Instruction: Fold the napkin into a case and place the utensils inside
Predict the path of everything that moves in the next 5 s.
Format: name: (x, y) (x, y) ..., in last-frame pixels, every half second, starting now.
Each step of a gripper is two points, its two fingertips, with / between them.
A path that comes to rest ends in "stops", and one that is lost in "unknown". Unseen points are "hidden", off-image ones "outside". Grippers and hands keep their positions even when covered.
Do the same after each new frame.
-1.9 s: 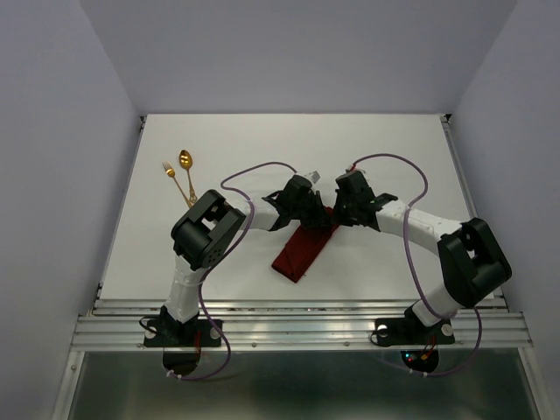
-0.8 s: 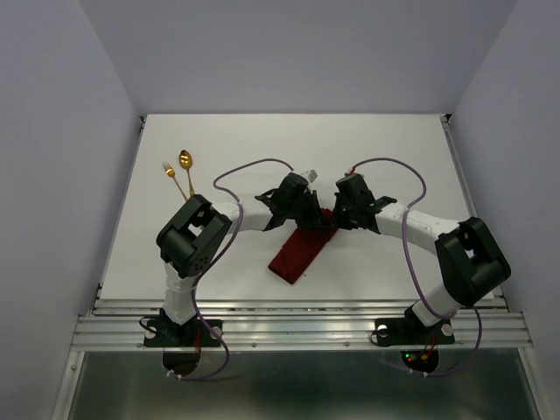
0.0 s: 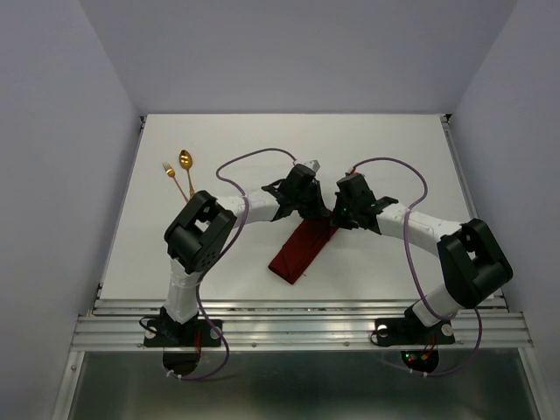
robot's left gripper: (328, 214)/(328, 214) (324, 217)/(324, 217) (314, 217)/(314, 217) (322, 221)/(322, 221) (325, 220)/(325, 220) (333, 223)/(333, 223) (330, 224)/(330, 224) (330, 225)/(330, 225) (333, 231)/(333, 231) (331, 232)/(331, 232) (322, 220)/(322, 220)

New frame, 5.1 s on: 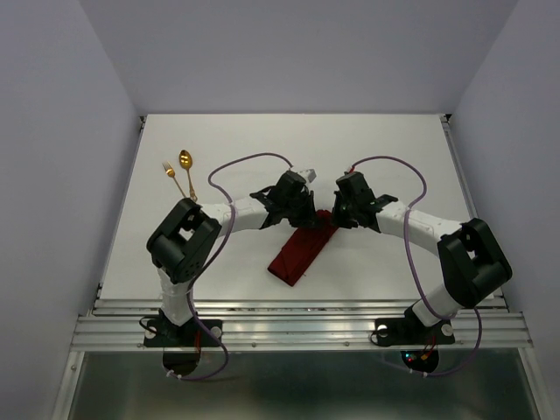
dark red napkin: (304, 247) (310, 249) (322, 250) (321, 243) (315, 235) (313, 233) (313, 233) (313, 233) (313, 227) (312, 221) (312, 218)
robot's left gripper: (320, 225)/(320, 225) (322, 232)/(322, 232) (329, 231)/(329, 231) (329, 224)/(329, 224) (320, 216)/(320, 216) (314, 210)/(314, 210) (300, 234)/(300, 234) (306, 234)/(306, 234) (312, 223)/(312, 223) (305, 210)/(305, 210) (312, 211)/(326, 215)
robot's right gripper: (331, 221)/(331, 221) (329, 220)/(329, 220) (325, 220)/(325, 220) (325, 214)/(325, 214) (321, 203)/(324, 204) (321, 195)/(330, 198) (321, 225)/(335, 229) (319, 236)/(329, 239) (324, 236)/(324, 236) (315, 216)/(328, 224) (375, 204)/(393, 221)

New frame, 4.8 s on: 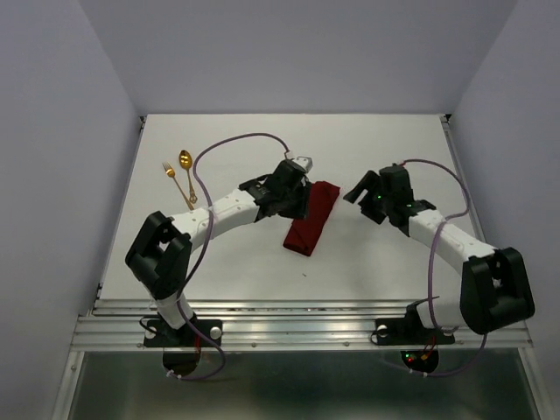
dark red napkin: (312, 218) (312, 218) (314, 216) (315, 215) (324, 225) (351, 236) (357, 235) (353, 232) (348, 229) (342, 226) (341, 221)
robot's left gripper: (299, 212)/(309, 214) (317, 221)/(330, 226) (316, 227)/(325, 231) (320, 226)/(320, 226) (330, 233)/(330, 233) (351, 239)/(351, 239) (358, 230)/(358, 230) (345, 226)/(345, 226) (315, 216)/(319, 215) (329, 210)/(329, 210) (326, 245)/(326, 245)
robot's right gripper: (345, 197)/(361, 210) (375, 212)/(395, 229) (373, 216)/(393, 231) (372, 217)/(392, 232) (372, 217)/(391, 231) (383, 209)/(402, 224) (403, 191)/(423, 209) (404, 191)/(425, 209) (385, 202)/(404, 213) (369, 203)/(370, 203) (365, 205)/(365, 206)

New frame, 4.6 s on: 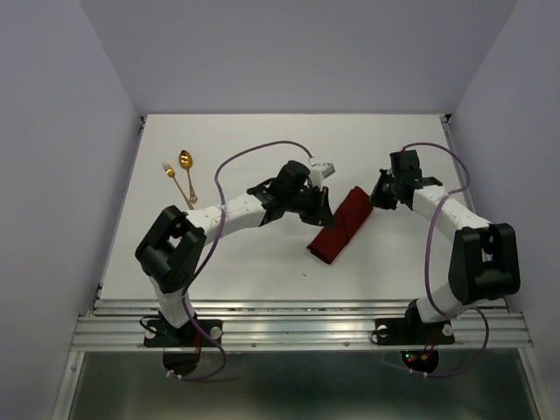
dark red napkin: (341, 225) (341, 220) (340, 215) stops
gold spoon: (188, 174) (188, 174) (188, 174) (188, 174) (188, 174) (197, 175) (204, 170) (209, 166) (213, 174) (209, 182) (209, 182)
robot's left gripper: (335, 223)/(335, 223) (326, 241)/(326, 241) (292, 197)/(302, 199) (181, 173)/(197, 165) (181, 180)/(195, 173) (193, 181)/(204, 177) (240, 160)/(251, 158) (202, 152)/(221, 153) (206, 157)/(219, 158) (206, 164)/(220, 164) (197, 172)/(212, 168)
robot's right gripper: (366, 202)/(367, 202) (366, 204)/(367, 204) (361, 167)/(381, 180) (358, 187)/(379, 200) (356, 191)/(378, 204) (357, 197)/(379, 211) (360, 203)/(382, 217) (361, 204)/(383, 218) (360, 206)/(382, 220) (358, 206)/(381, 220) (355, 206)/(378, 219)

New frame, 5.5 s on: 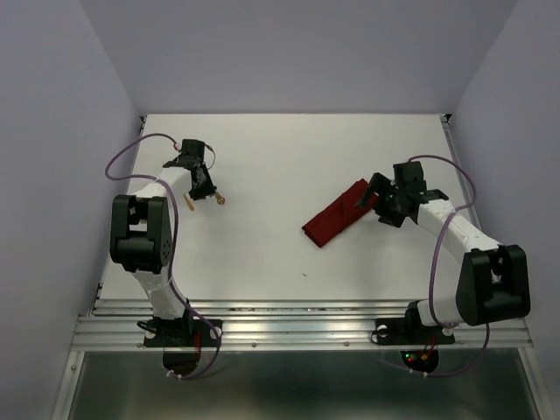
gold spoon: (209, 182) (210, 176) (213, 164) (213, 164) (213, 164) (212, 172) (223, 187) (242, 206) (242, 208) (242, 205) (241, 193)
robot's left gripper: (206, 197)/(211, 195) (222, 184)/(224, 183) (219, 161)/(229, 159) (198, 159)/(216, 160) (206, 161)/(221, 163) (204, 170)/(218, 171) (211, 185)/(226, 183) (242, 202)/(257, 199) (228, 198)/(245, 200) (246, 221)/(258, 223) (260, 187)/(272, 189)
robot's right gripper: (355, 206)/(377, 219) (355, 206)/(377, 219) (354, 209)/(376, 222) (353, 208)/(377, 220) (356, 207)/(380, 218) (355, 207)/(379, 218) (353, 210)/(377, 221) (353, 212)/(377, 223) stops

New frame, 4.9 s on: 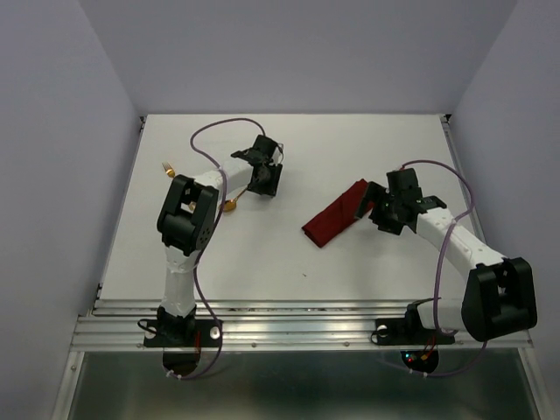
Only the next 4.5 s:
gold spoon: (242, 193) (237, 190) (233, 188) (233, 188) (236, 189) (252, 192) (277, 201) (310, 216) (315, 222) (319, 221)
robot's left gripper: (261, 192)/(273, 195) (230, 179)/(244, 179) (224, 184)/(235, 183) (229, 194)/(234, 193) (237, 194)/(237, 194) (257, 190)/(257, 190) (286, 200)/(286, 200) (320, 218)/(320, 218) (313, 228)/(313, 228) (319, 227)/(319, 227)
robot's right gripper: (353, 215)/(377, 227) (352, 216)/(376, 227) (349, 217)/(373, 229) (348, 216)/(372, 227) (345, 206)/(367, 218) (363, 176)/(384, 191) (370, 187)/(378, 193) (367, 189)/(375, 195) (365, 187)/(374, 195) (363, 187)/(372, 194)

